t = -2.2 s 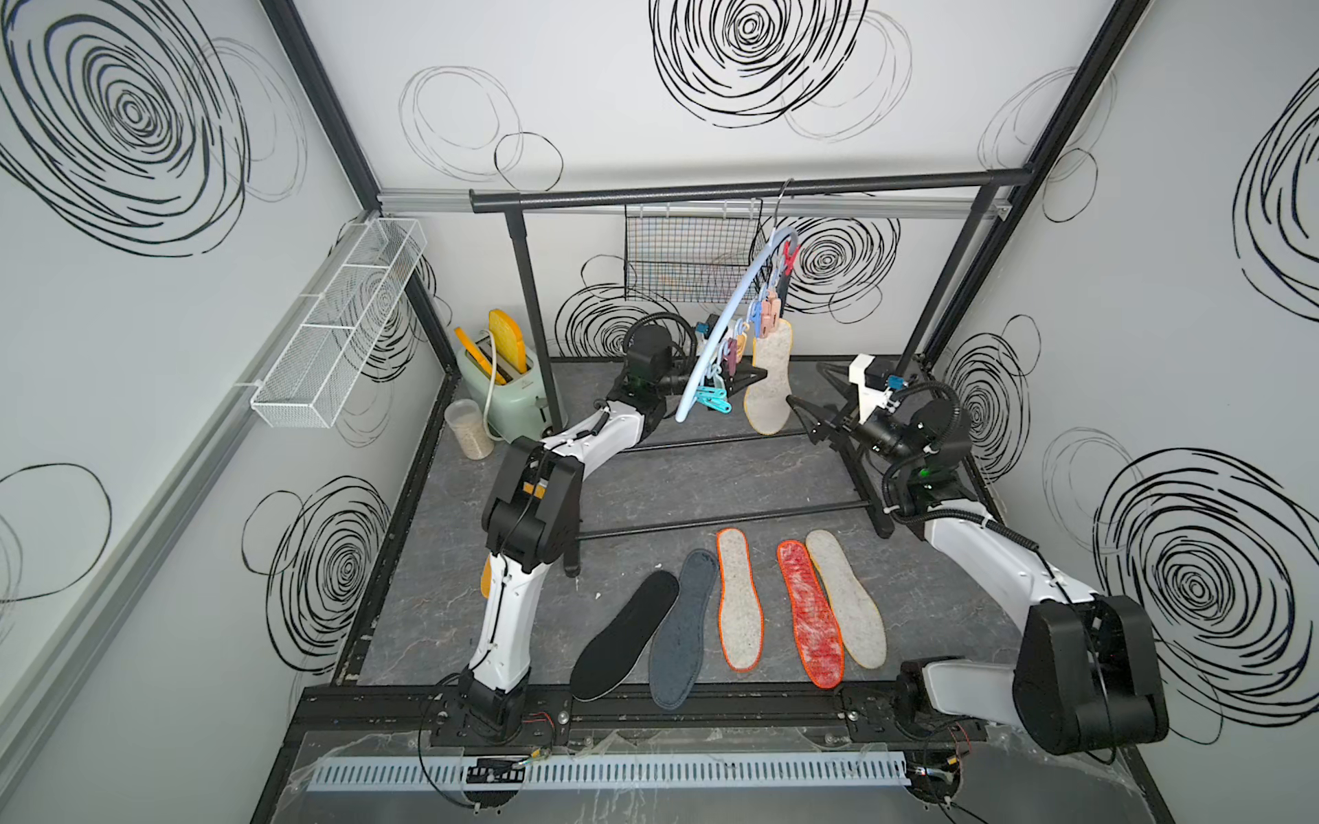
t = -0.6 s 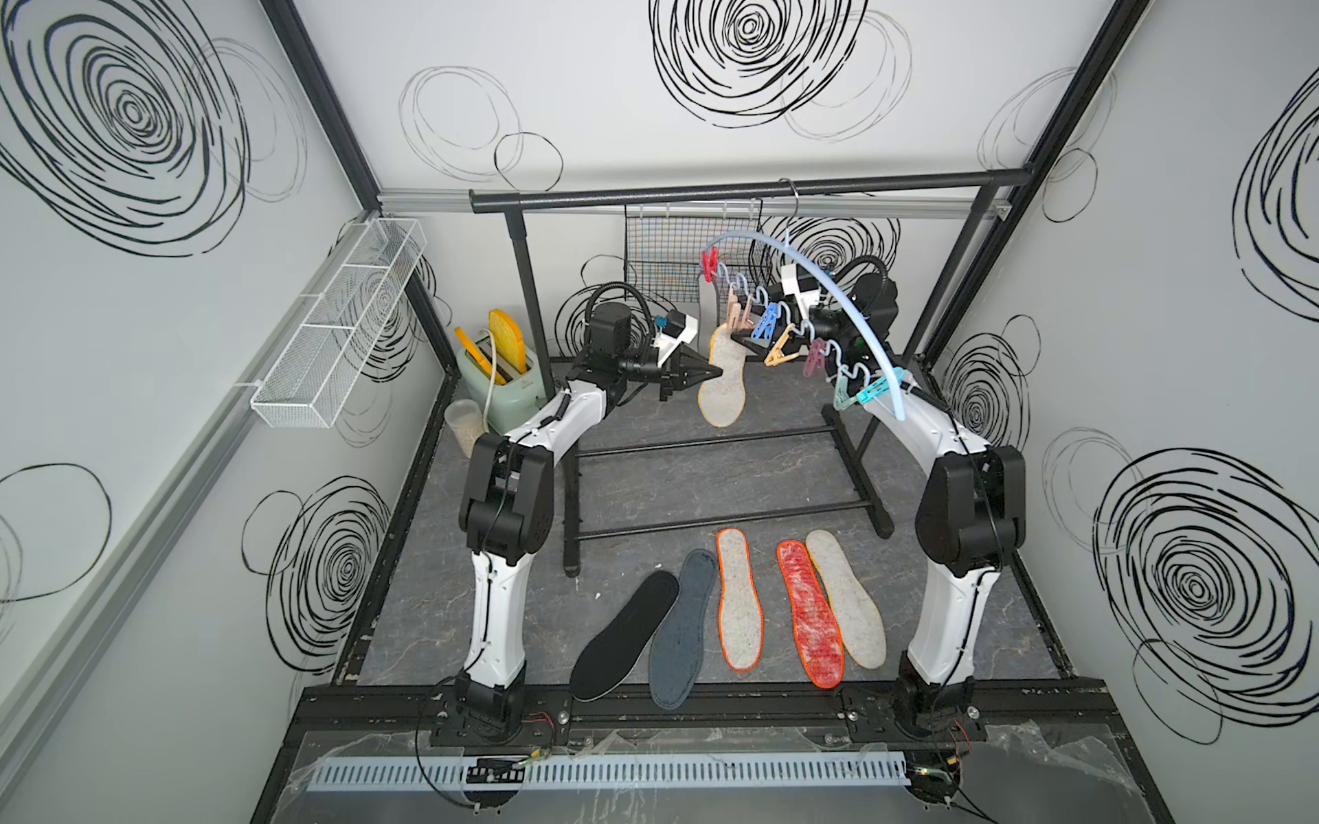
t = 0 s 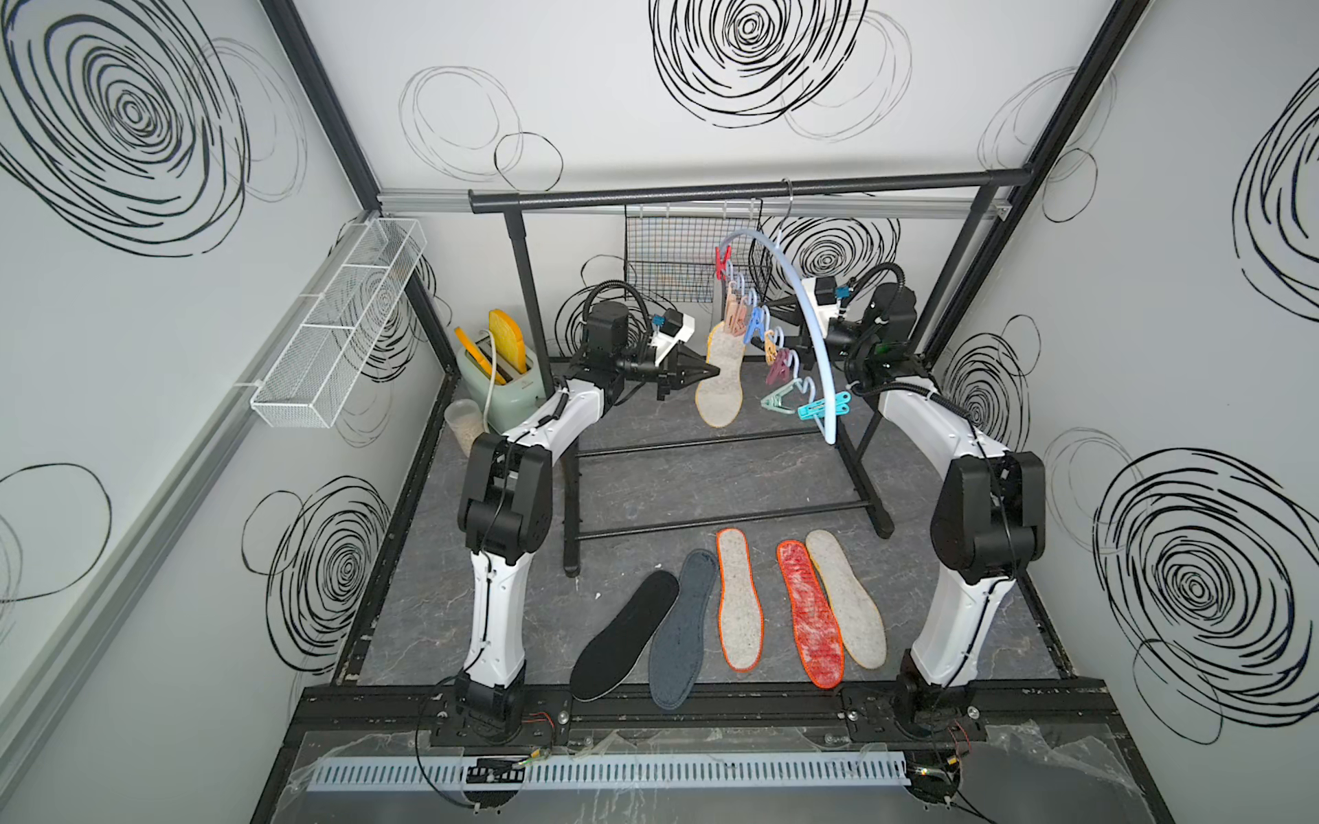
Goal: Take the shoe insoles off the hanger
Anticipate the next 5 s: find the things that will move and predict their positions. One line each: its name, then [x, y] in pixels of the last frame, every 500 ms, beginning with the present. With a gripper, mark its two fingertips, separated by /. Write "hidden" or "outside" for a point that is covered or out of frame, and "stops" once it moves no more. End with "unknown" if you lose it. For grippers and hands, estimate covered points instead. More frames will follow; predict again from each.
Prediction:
white and yellow insole: [721, 375] [721, 375] [721, 375] [721, 375] [720, 375] [715, 387] [710, 405] [705, 423] [683, 484] [628, 513] [567, 509]
blue-gray insole: [719, 307] [710, 307] [708, 307] [710, 307] [696, 309] [694, 310] [704, 311] [716, 315] [737, 320] [757, 322] [775, 330]
light blue clip hanger: [785, 319] [795, 316] [795, 316] [789, 318] [799, 312] [801, 312] [788, 322] [770, 335] [753, 338] [734, 337] [729, 333]
black clothes rack: [734, 350] [734, 350] [734, 350] [734, 350] [734, 350] [732, 350] [721, 355] [706, 362] stops
robot's left gripper: [720, 369]/[720, 371] [720, 370]/[720, 372] [720, 369]/[720, 371] [720, 370]/[720, 372] [718, 369]/[718, 371] [717, 371]/[717, 373] [702, 412]/[702, 413] [704, 409]/[705, 410] [704, 491]/[705, 492] [613, 496]/[615, 496] [562, 515]/[564, 514]
robot's right gripper: [751, 340]/[758, 307] [723, 336]/[731, 305] [723, 319]/[730, 287] [724, 309]/[728, 283] [718, 309]/[719, 295] [717, 306]/[718, 295] [715, 317]/[720, 280] [724, 346]/[733, 317] [750, 389]/[766, 366] [759, 417]/[779, 401] [754, 419]/[775, 402]

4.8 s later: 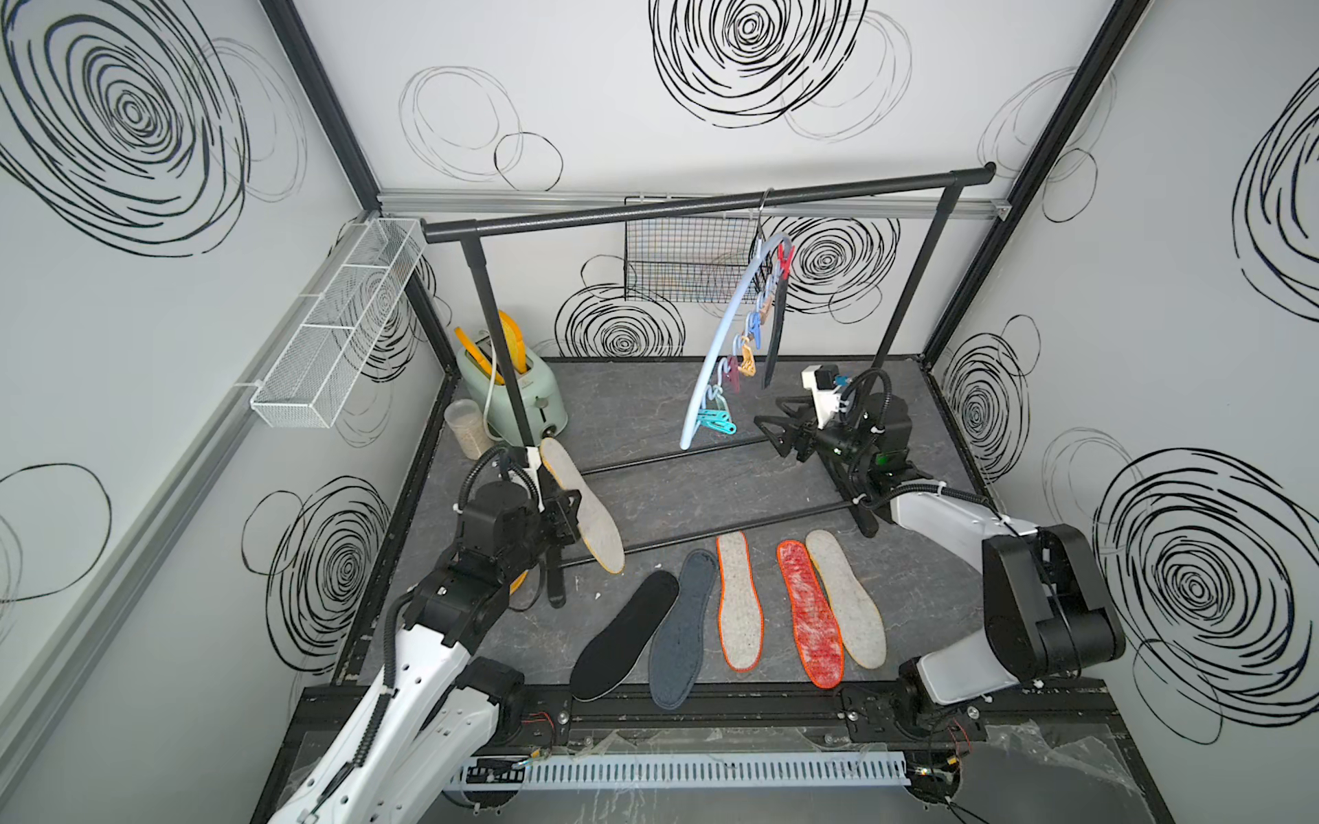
white and yellow insole: [583, 507] [542, 513] [524, 461] [541, 416] [568, 398] [552, 435] [511, 466] [579, 511] [571, 534] stops
blue-gray insole: [777, 325] [771, 338] [753, 325] [770, 324] [778, 311] [777, 305] [791, 319] [789, 303] [804, 321] [807, 307] [818, 320]
light blue clip hanger: [732, 334] [725, 332] [736, 335] [799, 326] [854, 308] [864, 301] [868, 305] [855, 305] stops
black clothes rack: [705, 363] [705, 363] [711, 361] [748, 353] [779, 341] stops
robot's left gripper: [576, 495]/[578, 495] [533, 506]/[535, 505] [518, 466]/[519, 464] [562, 433]/[564, 432] [587, 383]/[589, 382] [546, 435]/[548, 434] [524, 476]/[527, 476] [577, 496]/[580, 495] [556, 517]/[583, 513] [568, 457]/[592, 456] [683, 456]/[707, 472]
robot's right gripper: [755, 419]/[776, 401] [753, 422]/[773, 404] [753, 423]/[774, 405] [754, 423]/[775, 405] [754, 423]/[775, 405] [751, 427]/[772, 410] [749, 428]/[770, 411] [750, 428]/[770, 411] [750, 427]/[771, 410] [752, 426]/[773, 410] [785, 422]/[813, 413]

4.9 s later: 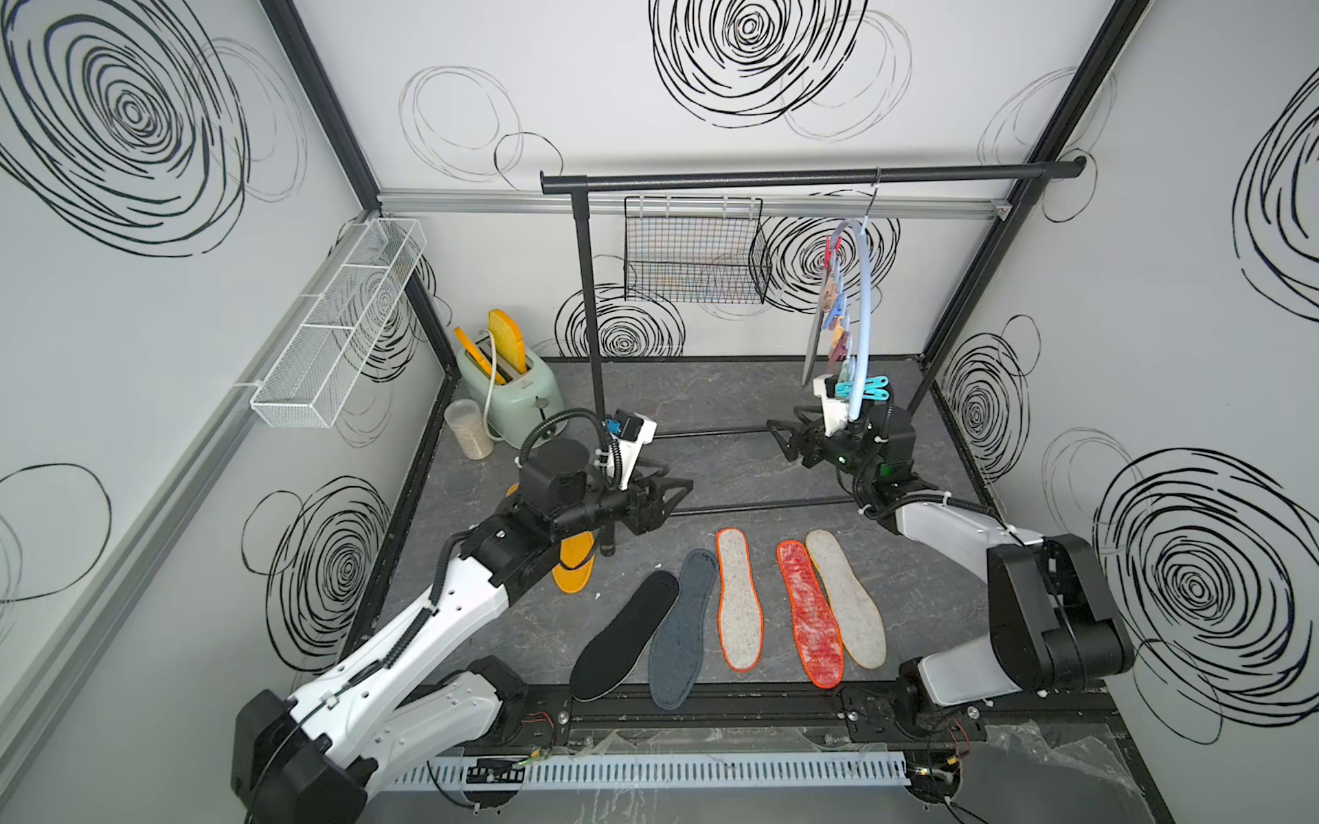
blue-gray insole: [818, 323] [816, 307] [831, 319] [837, 320] [840, 322] [845, 326] [841, 329] [816, 317] [802, 313] [787, 308] [758, 288]
light blue clip hanger: [853, 309] [843, 307] [841, 309] [832, 307] [830, 307] [828, 305] [828, 305] [845, 304] [857, 304] [833, 302] [820, 292]
robot's left gripper: [667, 467]/[690, 483] [751, 373]/[781, 385] [784, 350]/[815, 364] [803, 343]/[837, 359] [802, 335]/[837, 348] [827, 346]/[854, 358] [820, 354]/[821, 354] [807, 356]/[808, 357] [800, 346]/[801, 347] [779, 343]/[780, 343] [731, 311]/[733, 312]
robot's right gripper: [769, 422]/[794, 409] [831, 402]/[866, 400] [851, 389]/[886, 390] [850, 388]/[885, 390] [848, 390]/[883, 391] [848, 390]/[882, 392] [847, 391]/[882, 391] [854, 373]/[889, 372] [892, 294]/[927, 300] [915, 295]/[947, 306] [909, 273]/[936, 285]

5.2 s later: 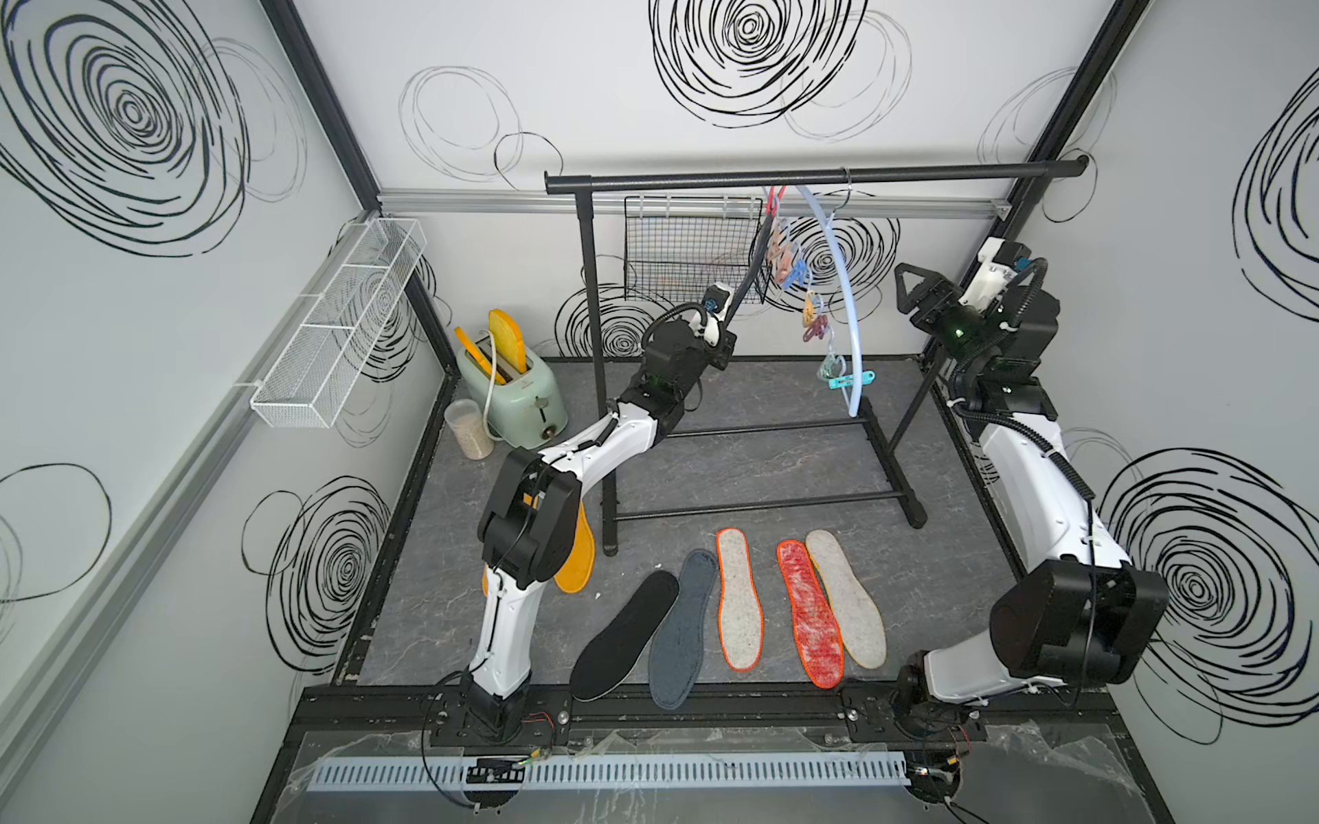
blue-gray insole: [746, 278] [736, 272] [711, 253] [715, 255] [732, 274] [756, 286] [761, 293] [748, 286] [750, 290] stops
light blue clip hanger: [822, 286] [814, 290] [806, 274] [806, 276] [824, 284] [818, 297] [843, 293] [874, 288] [891, 294] [922, 295] [944, 300]
robot's left gripper: [727, 307]/[729, 307] [707, 305]/[709, 306] [678, 286]/[680, 287] [687, 290]/[689, 291] [710, 301]/[711, 302] [729, 317]/[730, 318] stops
robot's right gripper: [900, 266]/[923, 281] [880, 252]/[899, 271] [878, 243]/[894, 264] [819, 226]/[832, 242] [796, 195]/[811, 206] [792, 198]/[812, 209] [810, 210]/[830, 224] [823, 214]/[837, 226] [823, 217]/[840, 234] [833, 224]/[842, 242] [846, 227]/[844, 249]

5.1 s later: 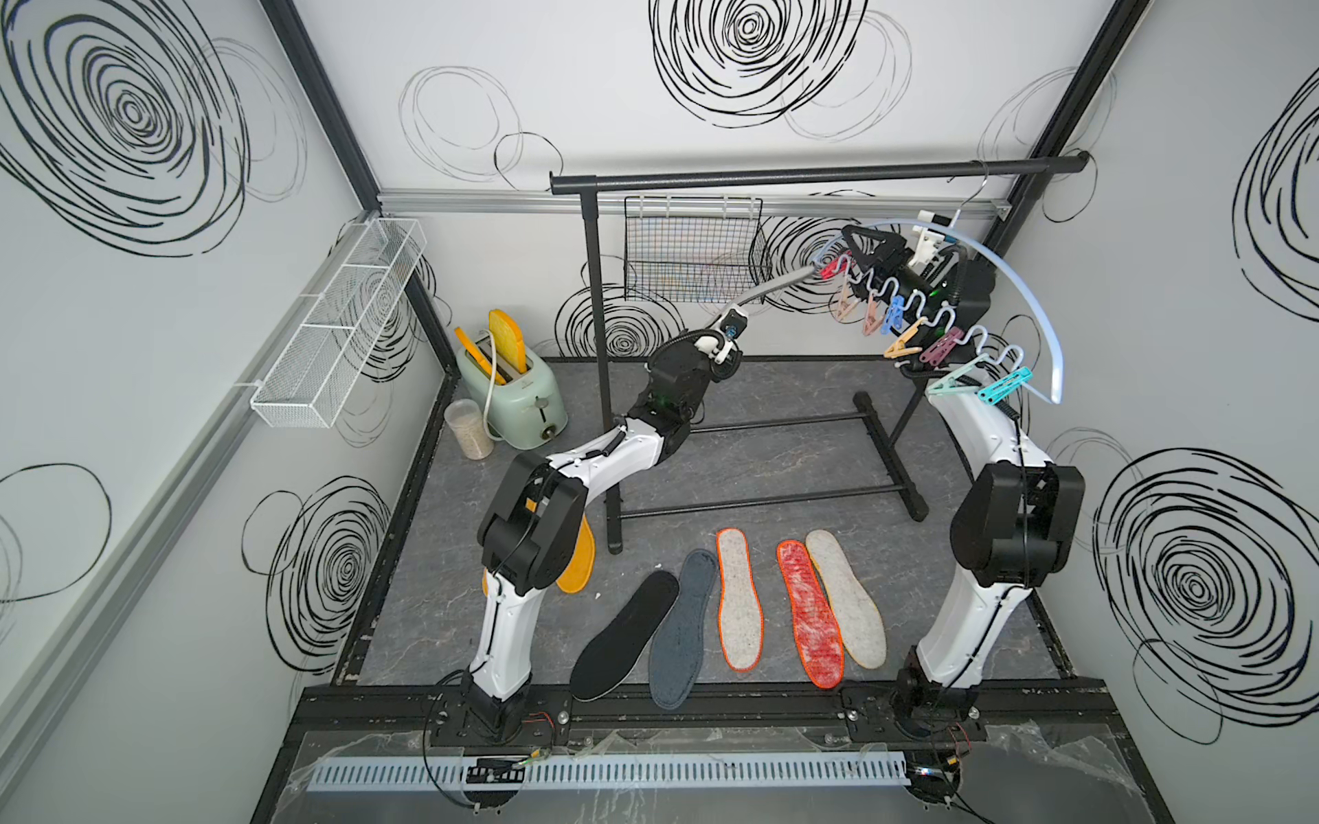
blue-gray insole: [758, 293] [752, 279] [752, 281] [754, 282] [755, 289] [756, 297] [757, 295] [757, 291] [752, 295] [750, 311] [739, 354]
light blue clip hanger: [948, 301] [955, 314] [943, 318] [941, 315] [920, 316] [898, 319] [897, 319] [874, 317] [861, 315] [878, 323] [865, 308]
robot's left gripper: [720, 316]/[722, 317] [713, 317]/[714, 318] [715, 320]/[716, 321] [722, 325]/[724, 326] [733, 327]/[735, 327] [736, 331]/[738, 332] [737, 332]/[739, 332] [736, 323]/[738, 324] [733, 328]/[734, 328] [727, 346]/[729, 346] [716, 385]/[718, 385]
robot's right gripper: [849, 226]/[845, 248] [868, 221]/[857, 240] [854, 231]/[855, 248] [844, 237]/[853, 238] [856, 236]/[864, 228] [877, 242]/[882, 235] [892, 241]/[897, 239] [898, 232]/[912, 239] [894, 218]/[917, 235] [887, 225]/[919, 241] [905, 238]/[945, 251]

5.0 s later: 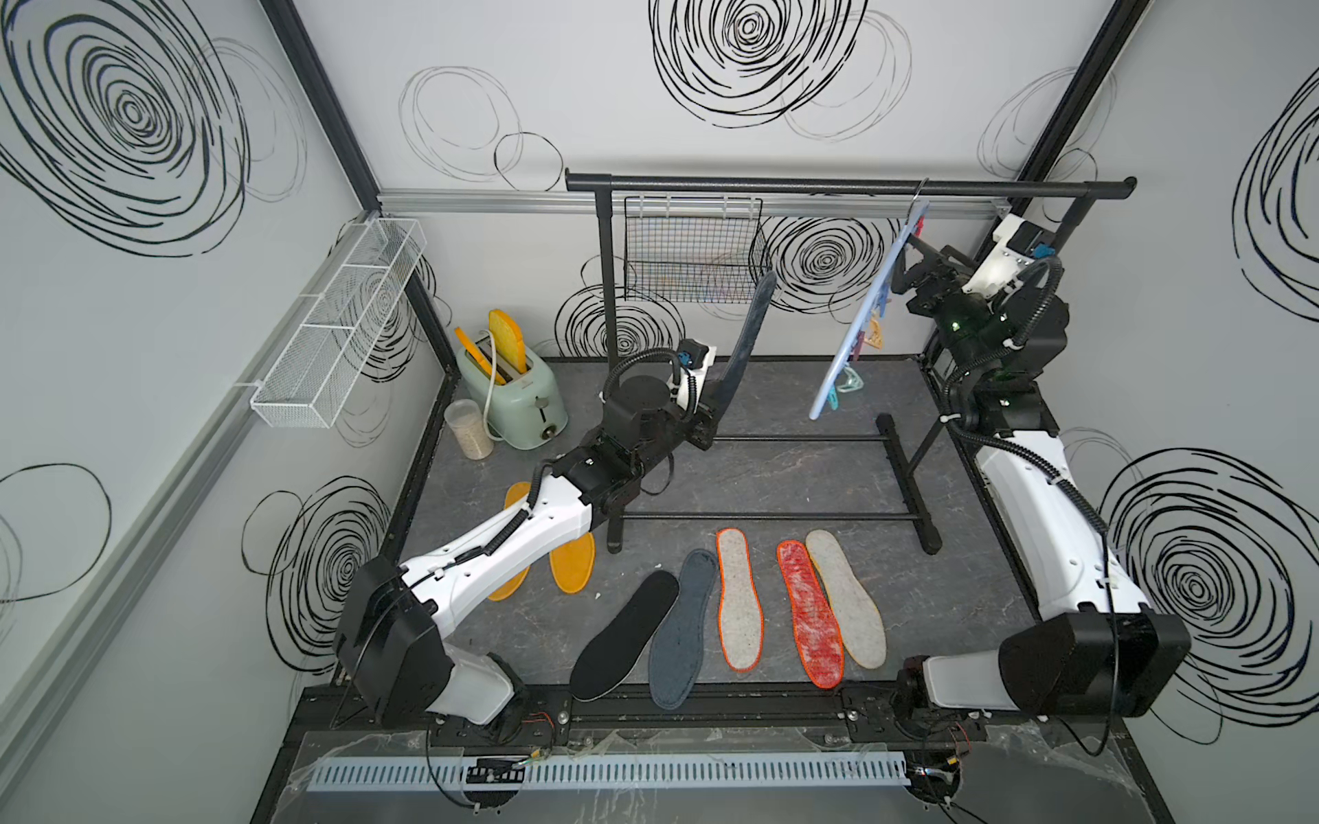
blue-gray insole: [740, 352] [737, 449] [740, 569] [773, 604] [778, 600] [783, 600] stops
light blue clip hanger: [868, 309] [862, 307] [871, 309] [899, 311] [898, 305] [900, 298] [899, 298] [901, 305] [885, 311] [869, 314] [861, 315]
red patterned insole: [810, 614] [810, 614] [810, 614] [810, 614] [812, 615] [825, 615] [837, 614] stops
off-white insole: [847, 599] [847, 599] [847, 599] [847, 599] [850, 599] [862, 600] [874, 602] stops
blue-gray insole: [682, 630] [682, 630] [682, 630] [682, 630] [682, 630] [682, 630] [682, 630] [682, 630] [682, 630] [694, 607] [705, 583]
black insole: [624, 637] [624, 637] [624, 637] [624, 637] [624, 637] [624, 637] [624, 637] [624, 637] [624, 637] [643, 625] [662, 614]
robot's left gripper: [717, 382]/[719, 383] [691, 447]/[693, 447] [711, 579]/[712, 580] [756, 612]/[757, 612] [757, 603]/[758, 603] [772, 613]/[775, 613] [762, 614]/[786, 608] [708, 596]/[735, 597] [651, 610]/[680, 615] [659, 598]/[686, 605] [672, 559]/[700, 566]
robot's right gripper: [904, 235]/[944, 248] [916, 313]/[959, 329] [907, 397]/[947, 416] [900, 413]/[938, 433] [899, 416]/[937, 435] [897, 417]/[935, 436] [895, 418]/[934, 437] [892, 424]/[930, 443] [887, 434]/[925, 452] stops

